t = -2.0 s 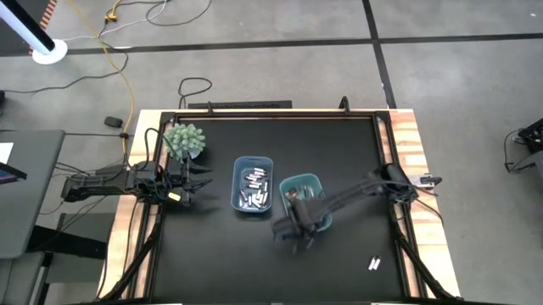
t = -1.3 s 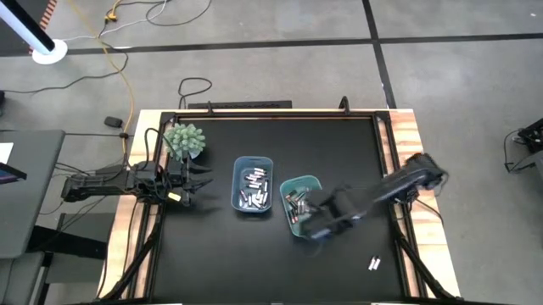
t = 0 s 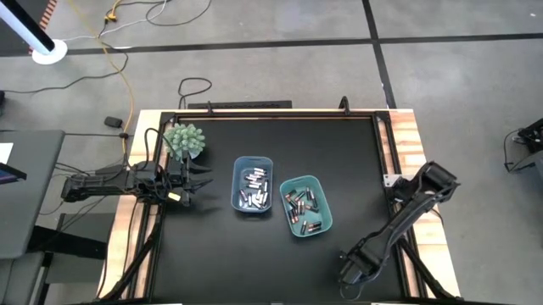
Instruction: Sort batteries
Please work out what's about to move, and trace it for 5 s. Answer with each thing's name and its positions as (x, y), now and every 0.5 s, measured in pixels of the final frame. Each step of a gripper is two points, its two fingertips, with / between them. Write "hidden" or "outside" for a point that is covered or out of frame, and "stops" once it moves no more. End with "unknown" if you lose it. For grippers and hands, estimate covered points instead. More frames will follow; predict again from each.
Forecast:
silver battery: hidden hidden hidden hidden hidden hidden hidden hidden (270, 174) (251, 179) (254, 182)
robot's right gripper: (365, 277)/(377, 258) (366, 276)/(376, 256) (368, 275)/(378, 256) (371, 274)/(378, 258) (371, 272)/(377, 259) (368, 271)/(374, 259) (355, 262)/(364, 253) (319, 211)/(326, 206) (266, 176)/(274, 170) (247, 179)/(255, 170) (253, 184)/(261, 176)

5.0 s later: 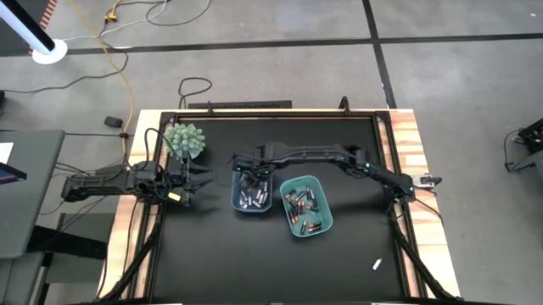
teal basket: (305, 206) (305, 206) (305, 206) (305, 206) (305, 206) (305, 206) (301, 196) (294, 182) stops
robot's right gripper: (253, 184)/(261, 176) (252, 184)/(263, 173) (259, 181)/(271, 169) (291, 193)/(306, 181) (328, 238)/(346, 231) (320, 253)/(337, 249) (301, 230)/(318, 227) (293, 214)/(309, 210) (308, 226)/(324, 221) (349, 257)/(369, 257) (376, 276)/(395, 269)

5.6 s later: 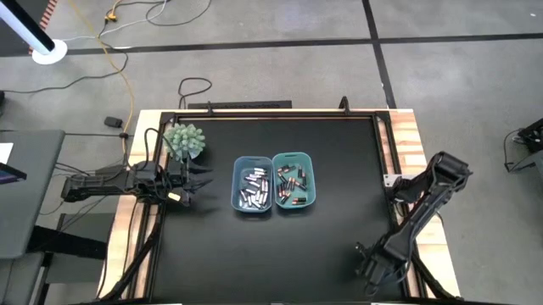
robot's right gripper: (374, 272)/(388, 261) (377, 272)/(388, 259) (378, 272)/(386, 257) (371, 268)/(381, 254) (368, 267)/(379, 254) (368, 266)/(377, 255) (368, 265)/(377, 255) (363, 262)/(372, 252) (339, 252)/(348, 244) (295, 216)/(302, 207) (241, 191)/(247, 181)

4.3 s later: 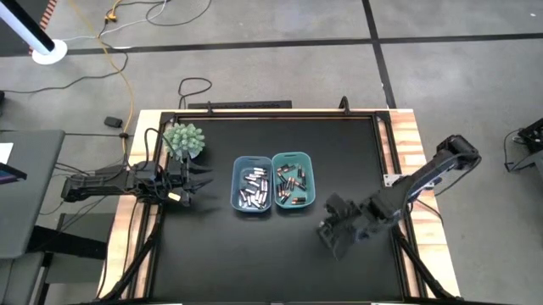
robot's right gripper: (316, 231)/(324, 223) (259, 194)/(265, 184) (240, 189)/(247, 178) (249, 187)/(257, 177) (246, 184)/(254, 176) (244, 190)/(256, 179) (267, 185)/(279, 171) (288, 183)/(291, 161) (309, 204)/(308, 183) (322, 202)/(319, 182) (339, 191)/(334, 172)

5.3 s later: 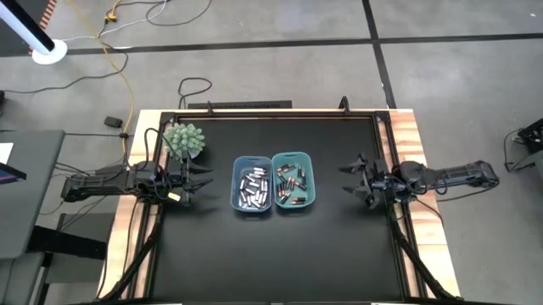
robot's right gripper: (343, 187)/(339, 168) (345, 199)/(339, 181) stops

